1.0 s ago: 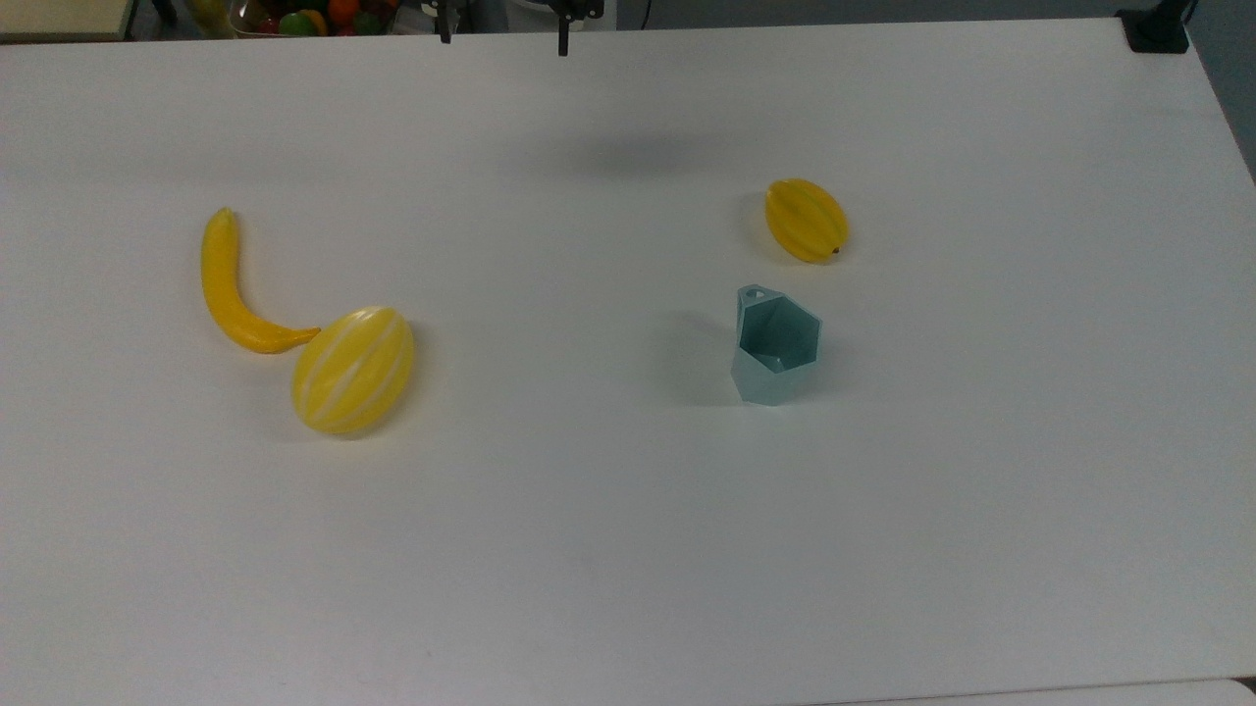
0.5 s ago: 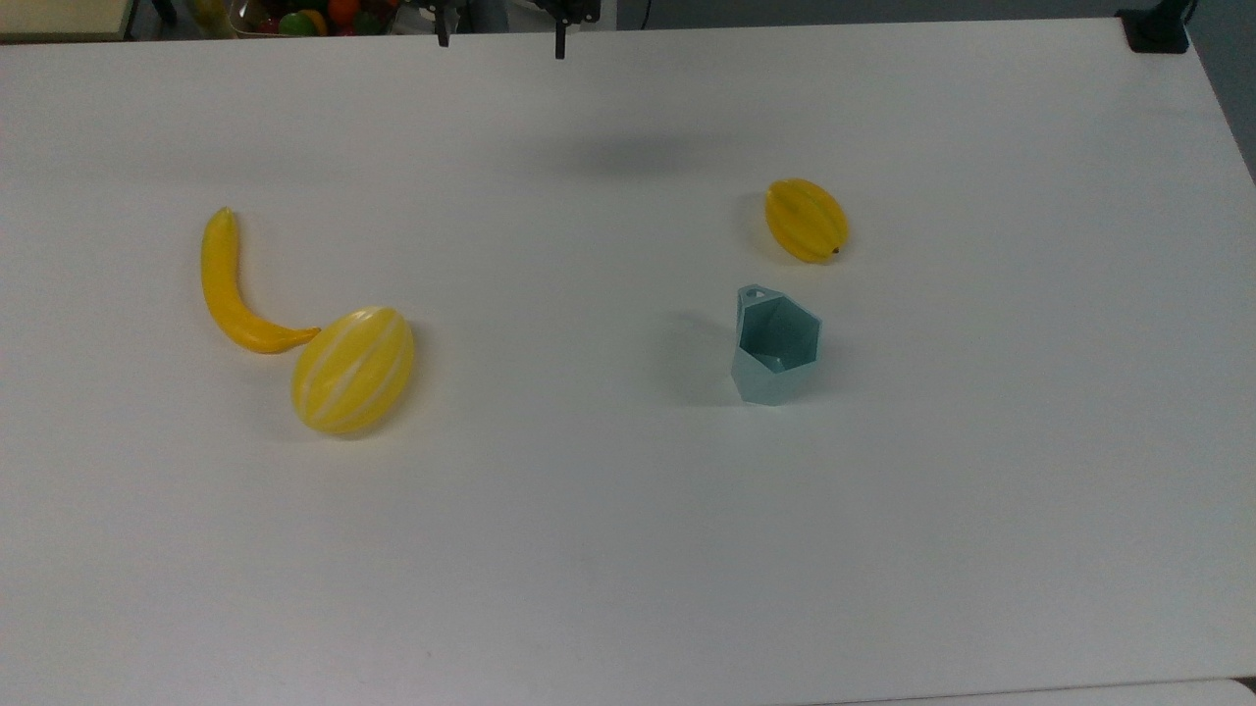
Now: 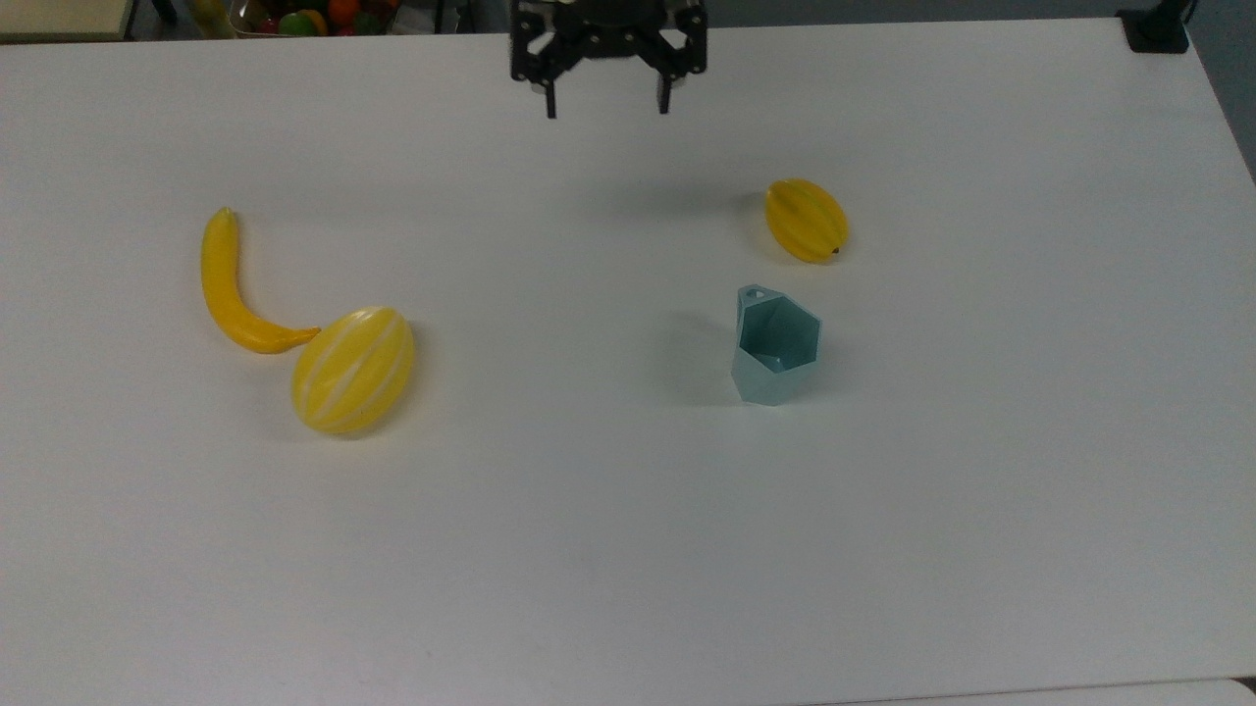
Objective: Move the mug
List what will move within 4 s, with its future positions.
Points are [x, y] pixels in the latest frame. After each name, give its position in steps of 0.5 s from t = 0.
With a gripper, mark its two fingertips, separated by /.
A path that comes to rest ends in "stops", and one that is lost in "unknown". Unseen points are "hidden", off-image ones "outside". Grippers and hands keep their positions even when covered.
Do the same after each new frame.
teal hexagonal mug: [775, 347] [775, 347] [775, 347] [774, 350] [718, 327] [604, 262] [553, 224] stops
black two-finger gripper: [552, 118]/[663, 112] [694, 237]/[793, 214] [721, 317]/[795, 297] [744, 311]/[773, 302] [694, 278]/[718, 275] [588, 213]/[615, 213] [536, 174]/[572, 176] [498, 161]/[589, 170] [481, 110]/[587, 126]

